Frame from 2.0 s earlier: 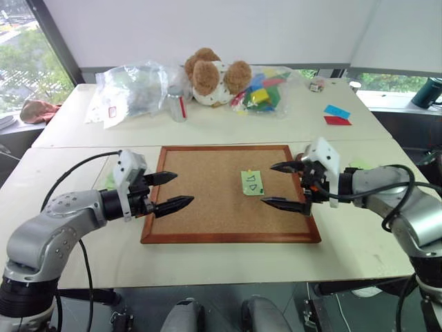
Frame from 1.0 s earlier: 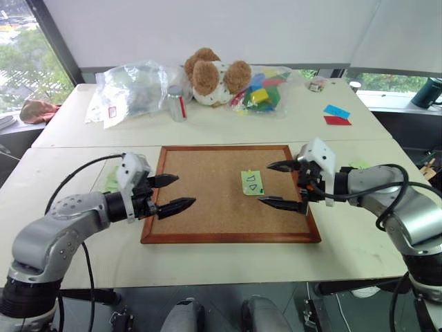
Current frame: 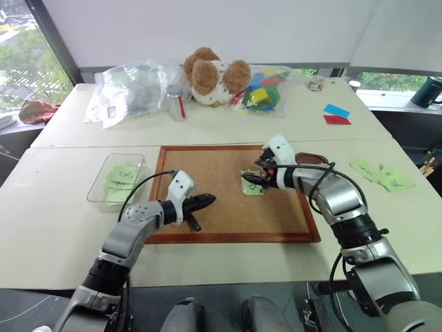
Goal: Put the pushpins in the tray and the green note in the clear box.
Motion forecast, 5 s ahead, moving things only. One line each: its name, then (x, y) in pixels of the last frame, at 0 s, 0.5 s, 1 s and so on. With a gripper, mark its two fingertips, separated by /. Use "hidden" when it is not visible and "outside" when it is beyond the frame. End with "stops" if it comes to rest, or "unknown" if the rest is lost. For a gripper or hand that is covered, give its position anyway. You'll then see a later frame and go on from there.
yellow pushpin: (249, 171) (249, 171) (261, 167) (289, 156) (308, 158) hidden hidden hidden hidden (317, 160) hidden
dark green pushpin: (261, 190) (261, 190) (261, 190) (260, 190) (259, 190) (259, 190) (259, 190) (259, 190) (259, 190) (257, 189) (246, 186)
right gripper: (242, 175)/(255, 163) (244, 172)/(251, 166) (257, 166)/(261, 164) (287, 155)/(290, 153) (306, 157)/(309, 154) (296, 161)/(315, 151) (287, 154)/(308, 141) (275, 167)/(289, 158) (263, 181)/(271, 176) (260, 184)/(264, 181) (280, 160)/(284, 157)

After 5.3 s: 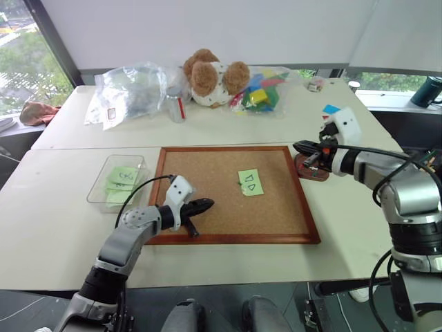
dark green pushpin: (239, 183) (239, 183) (239, 183) (239, 183) (255, 168) (293, 153) (301, 162) hidden (305, 166) stops
right gripper: (293, 145)/(296, 142) (273, 163)/(279, 157) (249, 178)/(257, 169) (235, 186)/(242, 178) (252, 168)/(255, 165) (290, 153)/(295, 150) (295, 160)/(306, 154) (278, 172)/(292, 159) (250, 187)/(263, 172) (241, 192)/(251, 182) (242, 190)/(247, 185)

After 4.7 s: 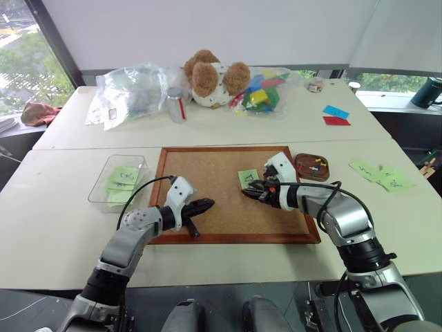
green note with drawn shapes: (251, 182) (251, 182) (247, 170) (247, 165) (242, 163) (238, 162) (233, 160) (229, 161) (226, 164) (222, 155) (222, 157)
white pushpin: (244, 192) (244, 191) (243, 179) (244, 176) (239, 176) (236, 176) (233, 175) (234, 170) (242, 162) (308, 147) (310, 158)
left gripper: (215, 202)/(212, 200) (214, 202)/(211, 200) (215, 198)/(211, 196) (221, 169)/(207, 166) (232, 155)/(225, 159) (241, 157)/(236, 161) (248, 159)/(244, 162) (244, 158)/(241, 161) (237, 160)/(234, 163) (233, 149)/(230, 152) (233, 150)/(231, 154)
right gripper: (242, 191)/(249, 183) (243, 190)/(246, 186) (241, 177)/(244, 175) (242, 175)/(245, 172) (238, 175)/(241, 172) (234, 175)/(237, 173) (231, 174)/(234, 172) (233, 169)/(235, 167) (241, 161)/(244, 158) (307, 147)/(310, 144) (308, 158)/(312, 155)

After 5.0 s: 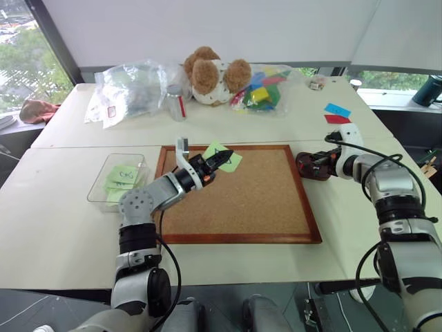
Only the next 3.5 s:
green note with drawn shapes: (222, 157) (209, 145) (196, 133) (157, 128) (100, 146) (107, 158) (114, 170) (118, 176)
left gripper: (233, 150)/(231, 154) (219, 137)/(217, 141) (205, 123)/(203, 129) (163, 117)/(162, 122) (105, 134)/(97, 134) (117, 134)/(79, 125) (129, 135)/(62, 116) (147, 147)/(117, 139)
right gripper: (308, 158)/(312, 155) (288, 170)/(292, 156) (268, 181)/(272, 157) (253, 190)/(257, 158) (245, 190)/(249, 157) (245, 190)/(249, 157) (245, 190)/(249, 156) (249, 186)/(254, 154)

